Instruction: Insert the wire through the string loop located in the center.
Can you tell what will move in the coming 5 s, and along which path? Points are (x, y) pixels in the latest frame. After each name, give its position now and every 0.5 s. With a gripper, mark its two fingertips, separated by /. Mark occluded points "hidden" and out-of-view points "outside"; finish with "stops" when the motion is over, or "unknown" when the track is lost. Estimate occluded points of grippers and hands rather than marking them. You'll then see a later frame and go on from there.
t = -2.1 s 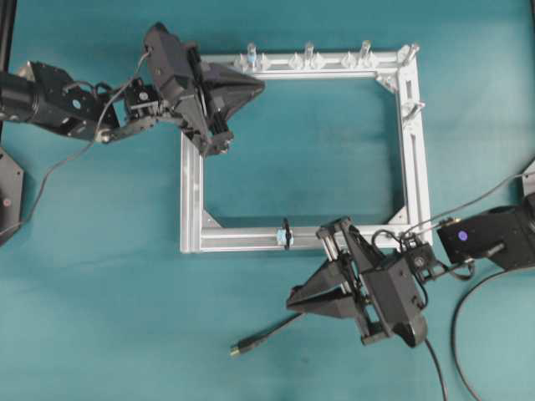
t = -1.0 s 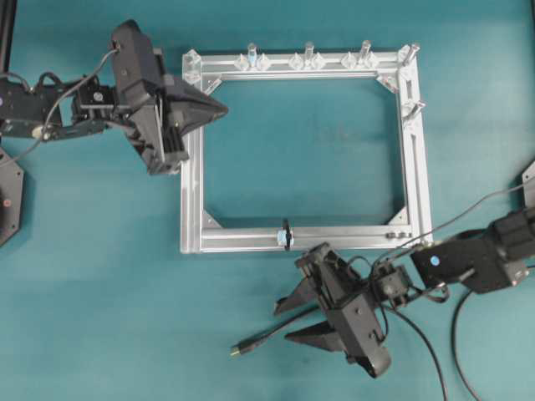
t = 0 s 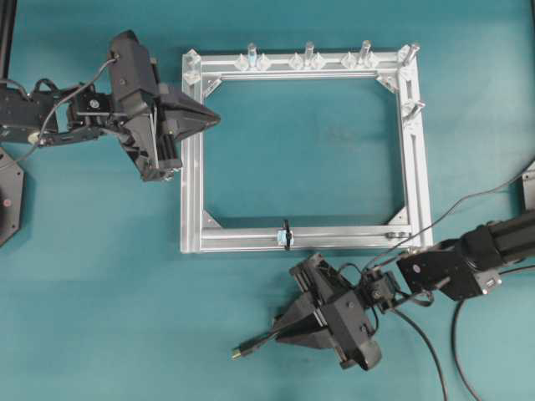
black USB cable: (399, 317) (399, 317) (405, 314) (412, 311) (418, 307) (444, 286) (460, 271) (461, 267) (462, 263) (441, 268) (423, 271)
robot's left gripper: (215, 116)/(217, 122) (215, 117)/(216, 122) (215, 116)/(216, 122) (215, 116)/(217, 122) (215, 117)/(216, 122) (215, 117)/(216, 122) (215, 116)/(217, 122) (215, 117)/(217, 122) (215, 124)/(216, 129) (208, 149)/(209, 154) (194, 152)/(195, 157)
robot's right gripper: (284, 343)/(277, 326) (285, 337)/(282, 331) (287, 335)/(284, 328) (291, 330)/(288, 322) (297, 323)/(294, 315) (337, 294)/(335, 286) (352, 236)/(352, 229) (353, 234)/(353, 227) (353, 234)/(353, 227) (327, 238)/(327, 231) (293, 236)/(293, 229)

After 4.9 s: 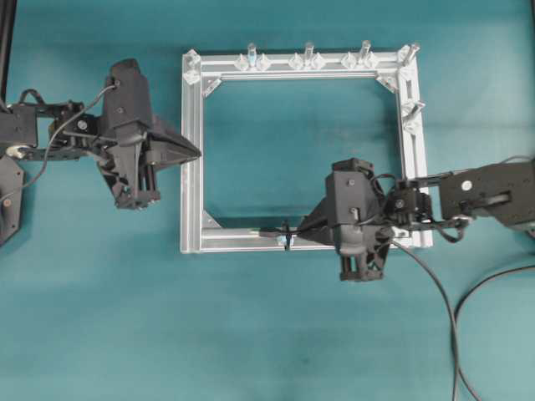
black USB cable: (424, 272) (418, 269) (414, 266) stops
robot's left gripper: (195, 151)/(196, 157) (192, 159)/(192, 164) (217, 153)/(220, 195) (229, 162)/(230, 220) (255, 180)/(255, 237) (267, 188)/(265, 246) (253, 192)/(251, 248) (264, 199)/(263, 253) (266, 212)/(265, 252) (266, 225)/(265, 238) (266, 224)/(266, 237)
robot's right gripper: (298, 237)/(298, 230) (288, 234)/(288, 227) (287, 233)/(288, 225) (287, 230)/(288, 223) stops

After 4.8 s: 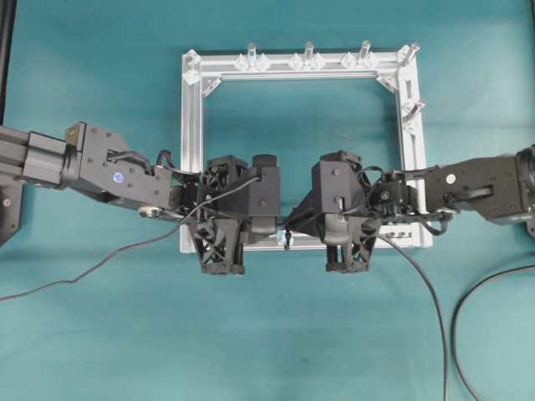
black USB cable: (413, 263) (415, 264) (415, 267) (414, 268) (396, 268) (363, 269) (351, 267) (345, 265) (339, 263) (329, 268) (329, 268)
robot's left gripper: (266, 224)/(266, 237) (267, 224)/(267, 237) (267, 224)/(266, 236) (265, 224)/(265, 237) (251, 223)/(251, 234) (195, 217)/(194, 228) (164, 217)/(164, 228) (158, 223)/(158, 234) (157, 223)/(158, 234) (148, 231)/(148, 242) (148, 232)/(149, 242)
robot's right gripper: (286, 227)/(287, 220) (292, 228)/(292, 221) (298, 248)/(299, 203) (312, 243)/(312, 194) (349, 236)/(347, 186) (354, 235)/(352, 186) stops

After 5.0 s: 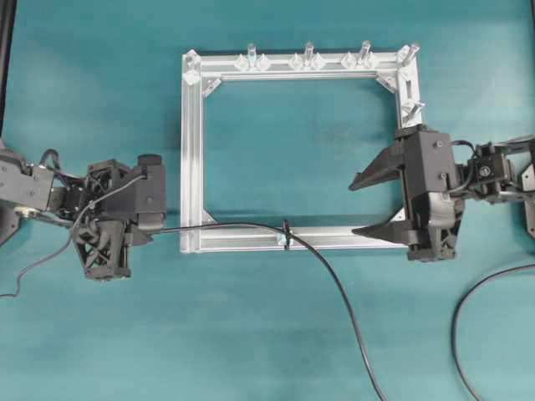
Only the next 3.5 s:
robot's left gripper: (148, 232)/(149, 242) (151, 224)/(151, 255) (165, 210)/(165, 243) (200, 192)/(197, 229) (192, 187)/(189, 224) (192, 187)/(189, 223) (191, 187)/(188, 223) (185, 185)/(182, 221)
robot's right gripper: (354, 235)/(352, 186) (354, 235)/(352, 186) (353, 235)/(351, 185) (351, 233)/(349, 183) (350, 229)/(347, 178) (350, 229)/(348, 178) (354, 230)/(351, 180) (369, 229)/(366, 181)

